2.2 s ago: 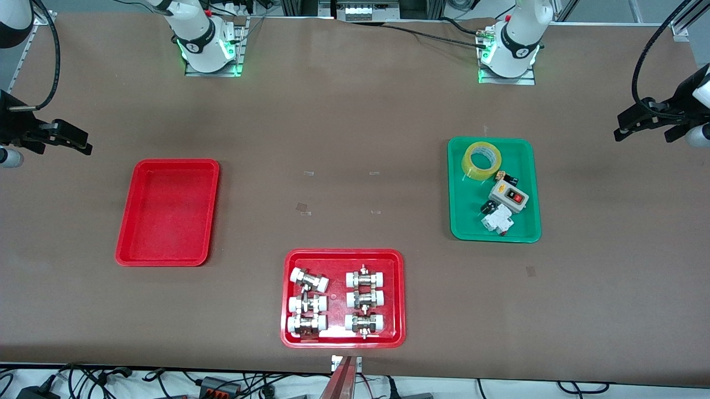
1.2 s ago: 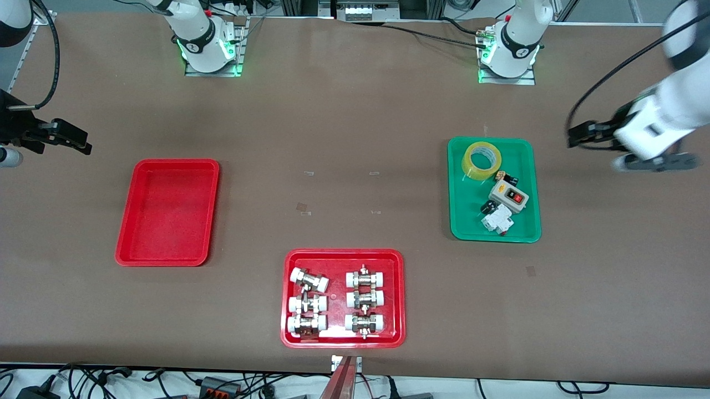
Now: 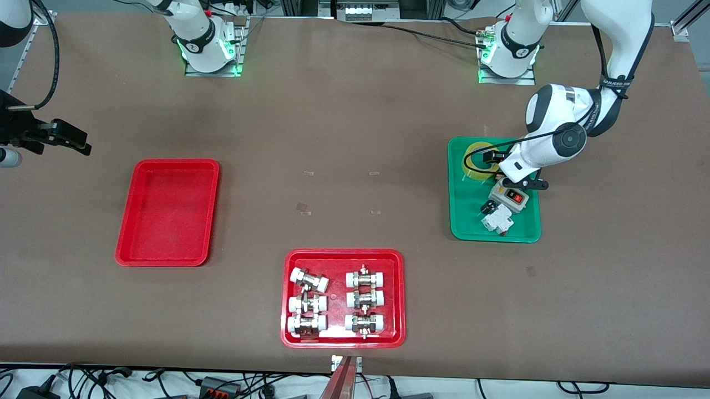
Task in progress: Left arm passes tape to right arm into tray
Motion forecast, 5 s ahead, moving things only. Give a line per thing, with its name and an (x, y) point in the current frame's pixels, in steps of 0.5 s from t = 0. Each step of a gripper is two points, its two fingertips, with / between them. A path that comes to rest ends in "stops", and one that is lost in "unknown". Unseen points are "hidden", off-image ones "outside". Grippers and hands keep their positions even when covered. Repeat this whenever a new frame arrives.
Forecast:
yellow tape roll: (481, 161) (480, 161) (476, 158) (463, 153) (391, 135) (341, 129) (331, 132) stops
robot's left gripper: (488, 161)/(515, 163) (492, 161)/(501, 161) (493, 159)/(499, 160) (480, 151)/(487, 151) (406, 127)/(413, 126) (346, 122)/(353, 121) stops
robot's right gripper: (43, 150)/(87, 151) (43, 150)/(87, 151) (43, 150)/(87, 151) (52, 154)/(95, 155) (91, 164)/(131, 162) (145, 170)/(179, 165) (212, 165)/(238, 153) (274, 166)/(298, 149) (299, 166)/(323, 149) (304, 153)/(328, 135) (307, 150)/(331, 132)

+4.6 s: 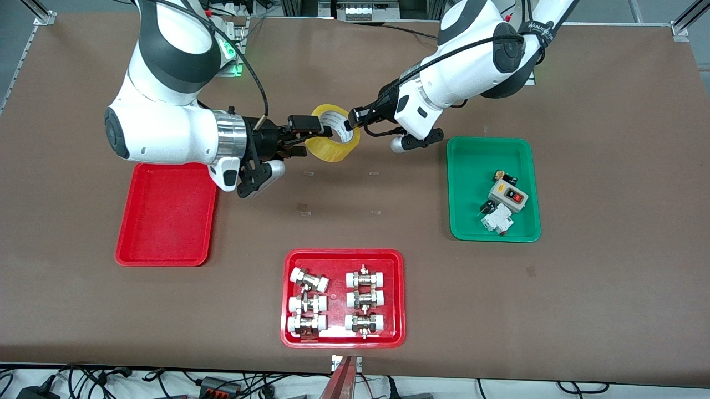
yellow tape roll: (331, 133) (331, 133) (332, 133) (331, 132) (330, 135) (319, 149) (297, 166) (235, 192) (188, 202) (176, 202) (175, 202)
robot's left gripper: (346, 127)/(352, 125) (346, 127)/(352, 125) (346, 127)/(352, 125) (346, 127)/(352, 125) (341, 127)/(357, 124) (343, 130)/(371, 123) (417, 160)/(444, 149) (462, 165)/(493, 153) (547, 158)/(584, 151) (616, 137)/(658, 135) (622, 130)/(668, 127)
robot's right gripper: (306, 151)/(330, 133) (307, 150)/(331, 132) (308, 149)/(331, 131) (316, 144)/(330, 133) (315, 145)/(329, 135) (311, 150)/(324, 140) (282, 174)/(295, 167) (219, 198)/(229, 195) (173, 206)/(180, 204) (161, 204)/(166, 201) (163, 206)/(167, 202)

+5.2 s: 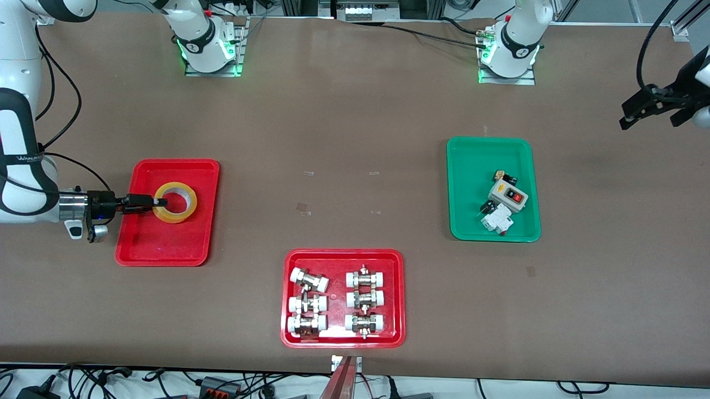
yellow tape roll: (174, 203) (168, 206) (163, 210) stops
robot's right gripper: (163, 206)/(167, 202) (154, 211)/(160, 205) (139, 218)/(150, 210) (126, 226)/(143, 214) (101, 237)/(128, 224) (112, 228)/(145, 225) (50, 208)/(93, 207) (21, 192)/(67, 195) (36, 178)/(81, 180) (50, 160)/(92, 162) (47, 158)/(90, 160)

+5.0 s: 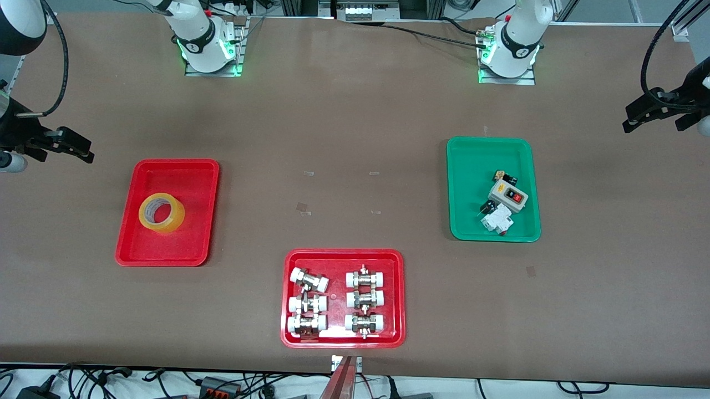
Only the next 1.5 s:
robot's right gripper: (46, 158)/(89, 159) (42, 151)/(86, 153) (42, 146)/(86, 148) (45, 142)/(89, 144)

